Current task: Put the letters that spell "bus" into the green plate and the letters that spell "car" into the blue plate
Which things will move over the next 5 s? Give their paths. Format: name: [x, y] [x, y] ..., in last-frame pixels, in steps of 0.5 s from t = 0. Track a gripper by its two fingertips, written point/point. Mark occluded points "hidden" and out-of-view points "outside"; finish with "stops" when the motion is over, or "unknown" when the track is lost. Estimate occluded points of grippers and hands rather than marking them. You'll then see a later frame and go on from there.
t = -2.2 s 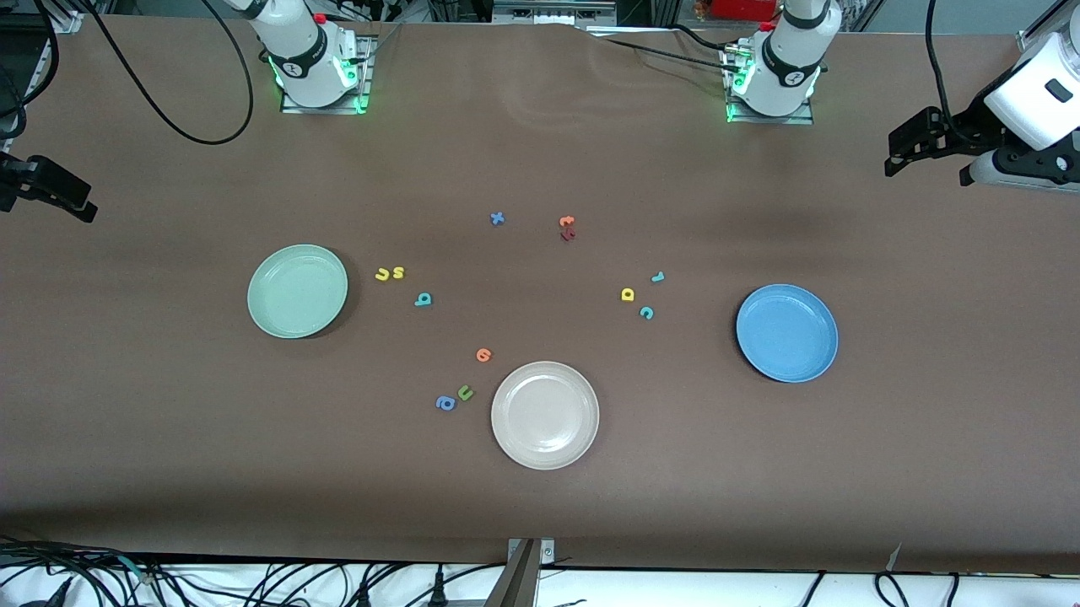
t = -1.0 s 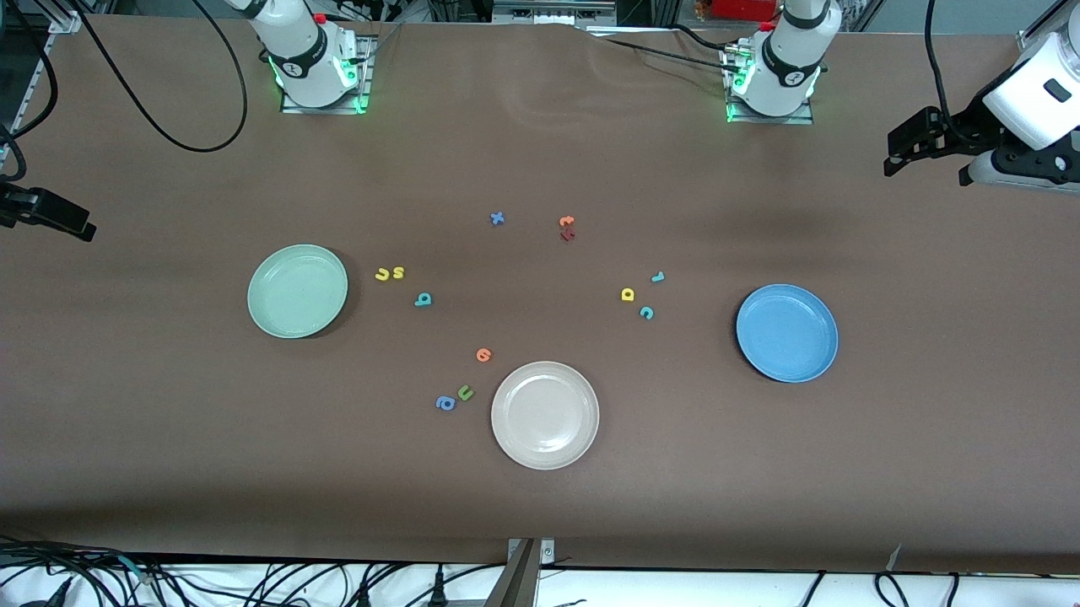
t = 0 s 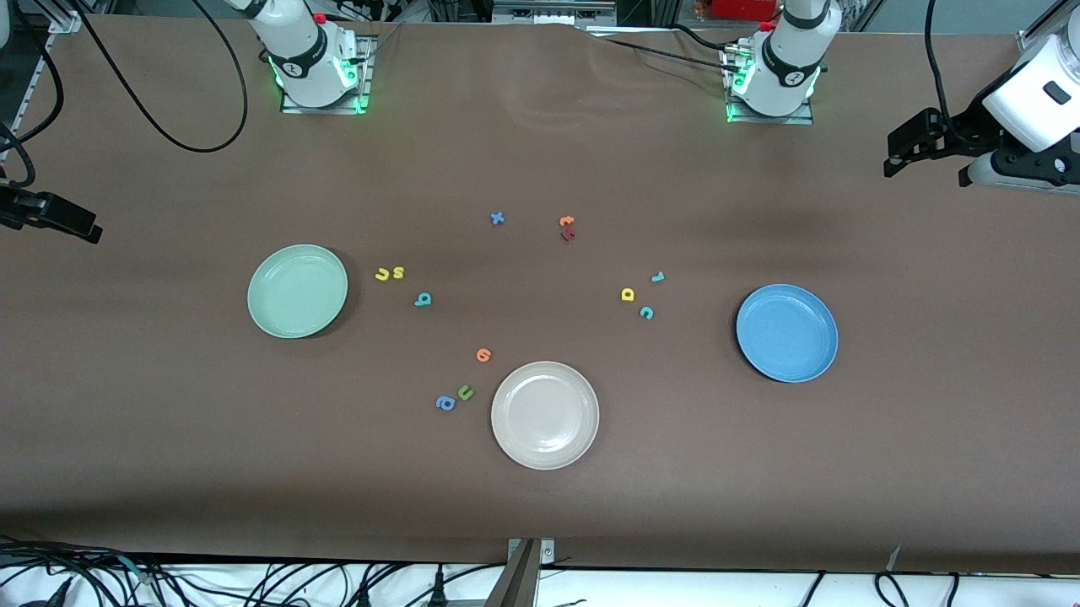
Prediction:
robot's left gripper: [887, 172]/[954, 181] [886, 170]/[953, 179] [886, 168]/[952, 177] [885, 168]/[952, 176] [883, 167]/[949, 176] [883, 167]/[950, 176] [861, 188]/[923, 197] [730, 239]/[781, 254] [643, 260]/[687, 278] [632, 253]/[670, 273] [640, 261]/[663, 274]
robot's right gripper: [27, 224]/[96, 237] [30, 227]/[100, 239] [30, 227]/[100, 239] [31, 227]/[101, 239] [32, 228]/[100, 241] [32, 228]/[101, 241] [34, 229]/[102, 241] [38, 230]/[107, 242] [57, 230]/[122, 244] [182, 247]/[236, 270] [330, 286]/[371, 317]

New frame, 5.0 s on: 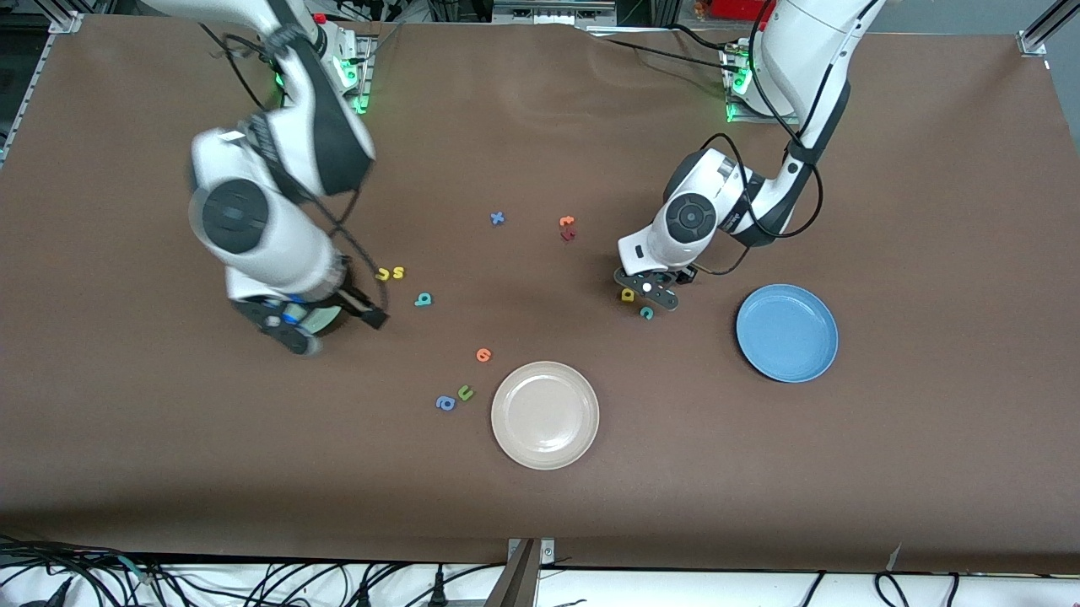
robot's left gripper: [640, 261]/[663, 274] [644, 269]/[664, 281] [642, 274]/[660, 285] [644, 277]/[657, 285] [650, 283]/[654, 285] [730, 310]/[734, 313] [757, 312]/[771, 327] [704, 292]/[735, 327] [648, 295]/[677, 330] [638, 292]/[661, 327] [638, 294]/[657, 326]
robot's right gripper: [330, 286]/[371, 317] [388, 295]/[426, 319] [407, 295]/[439, 316] [417, 292]/[438, 306] [420, 294]/[434, 303] [418, 289]/[429, 297] [328, 272]/[342, 280] [271, 272]/[284, 278] [263, 279]/[280, 285] [257, 264]/[296, 284] [348, 259]/[380, 289]

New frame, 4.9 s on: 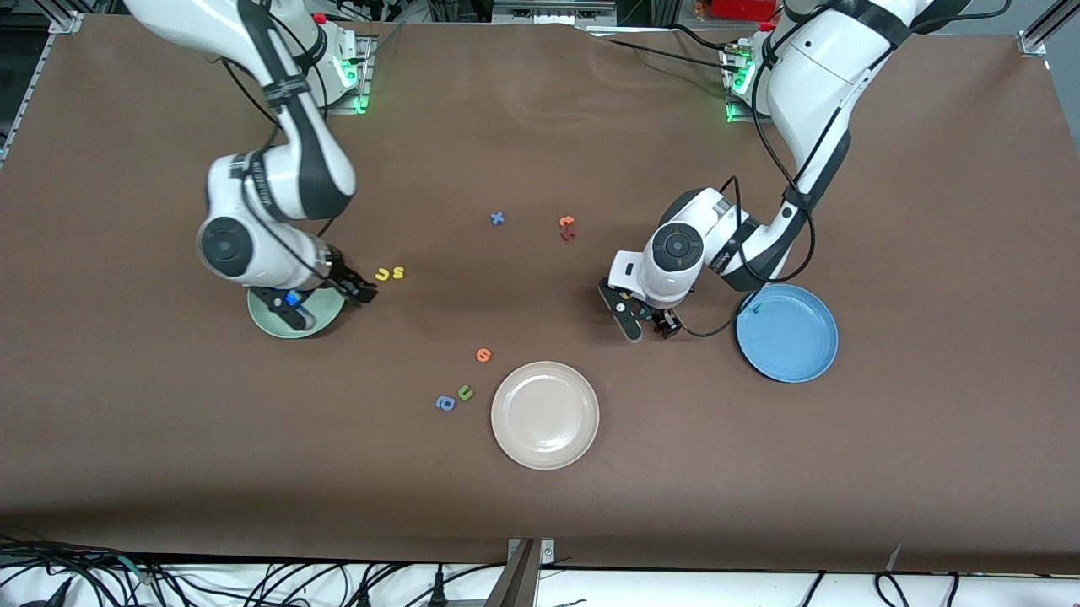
robot's left gripper: [638, 293]/[658, 326] [643, 304]/[654, 325] [645, 311]/[651, 322] [672, 315]/[680, 326] [743, 324]/[750, 336] [756, 320]/[773, 346] [681, 291]/[707, 329] [626, 283]/[649, 305] [608, 276]/[631, 295] [612, 282]/[635, 301] [610, 285]/[627, 298]
robot's right gripper: [338, 259]/[371, 288] [362, 263]/[391, 293] [371, 263]/[400, 294] [371, 264]/[400, 295] [370, 261]/[396, 291] [369, 259]/[393, 286] [373, 266]/[390, 284] [383, 270]/[391, 279] [382, 269]/[390, 277] [320, 260]/[330, 269] [276, 271]/[287, 279]

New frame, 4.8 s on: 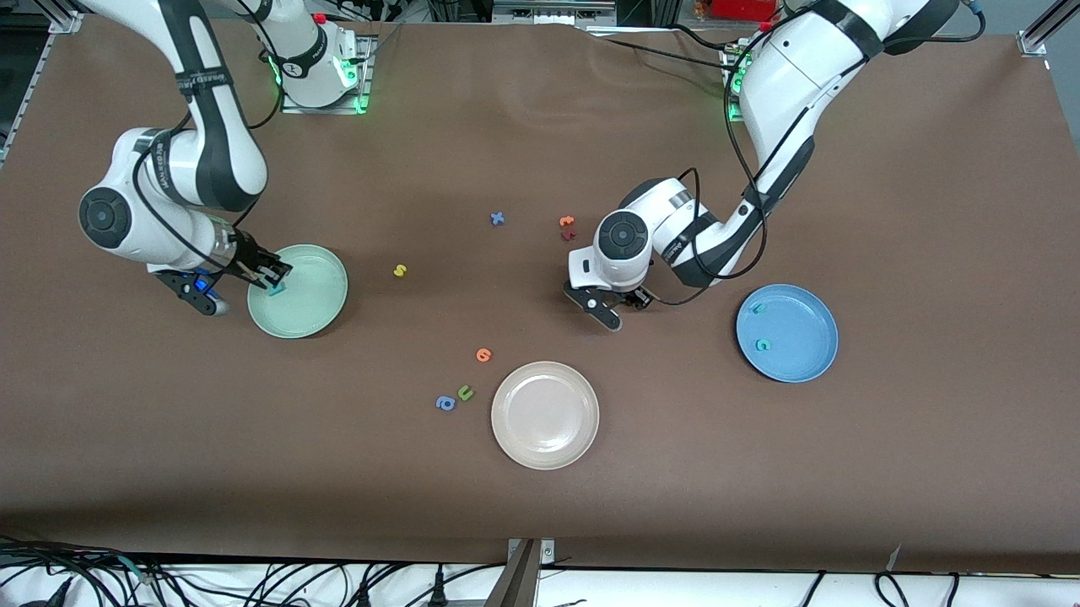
robot's left gripper: [607, 280]/[629, 298] [614, 289]/[624, 297] [663, 296]/[675, 305] [756, 311]/[768, 321] [744, 299]/[778, 327] [783, 271]/[832, 298] [844, 236]/[910, 257] [913, 221]/[982, 232] [880, 197]/[945, 207] stops
robot's right gripper: [277, 262]/[287, 270] [278, 276]/[292, 285] [263, 270]/[298, 293] [263, 267]/[298, 293] [278, 265]/[312, 293] [292, 265]/[325, 293] [315, 261]/[347, 291] [377, 262]/[407, 290] [388, 251]/[416, 276] [388, 255]/[412, 277] [390, 261]/[408, 278]

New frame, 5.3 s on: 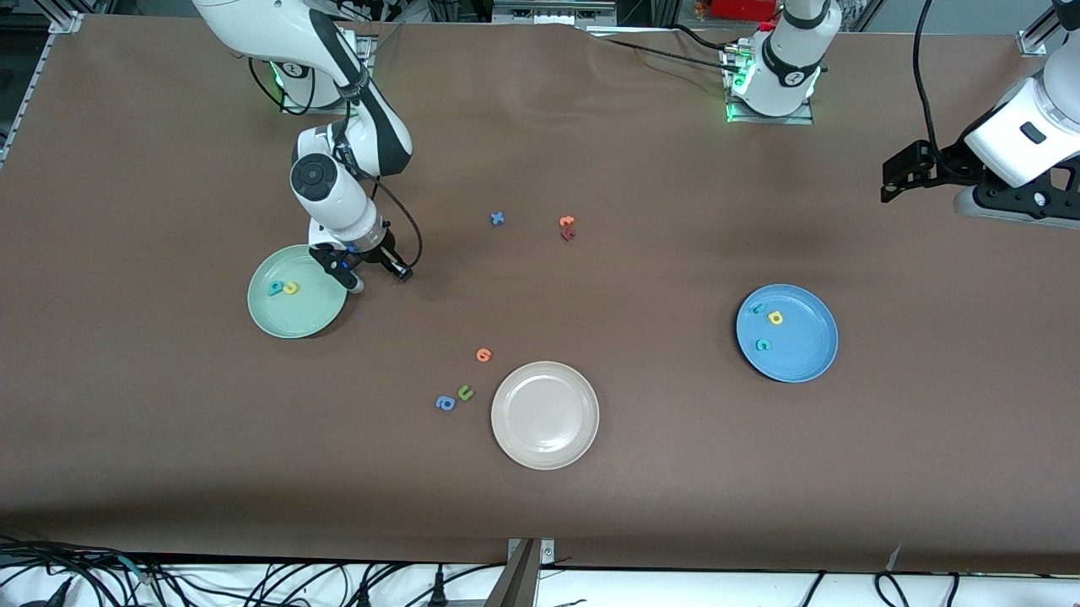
robot's right gripper: [395, 269]/[404, 277] [393, 270]/[401, 277] [345, 259]/[353, 266] [269, 257]/[278, 262] [255, 271]/[264, 275] [290, 274]/[298, 279] [273, 274]/[304, 291] stops

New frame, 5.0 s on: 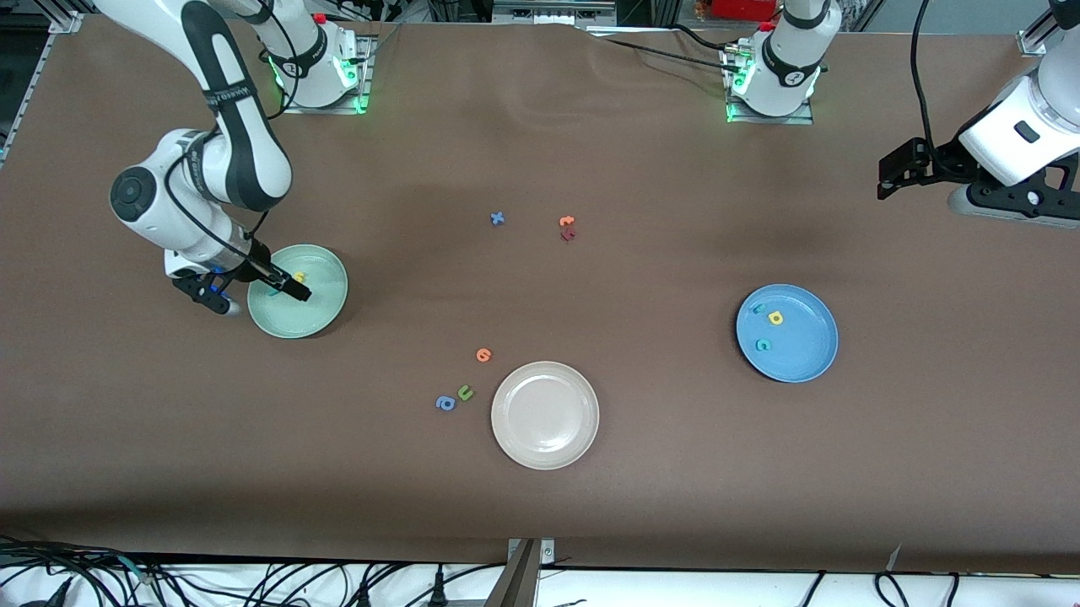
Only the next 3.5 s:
robot's right gripper: [273, 276]/[306, 296] [222, 243]/[261, 260] [195, 220]/[235, 236] [194, 218]/[234, 233] [172, 209]/[215, 224] [89, 162]/[142, 179] [42, 161]/[106, 179] [18, 167]/[86, 184]

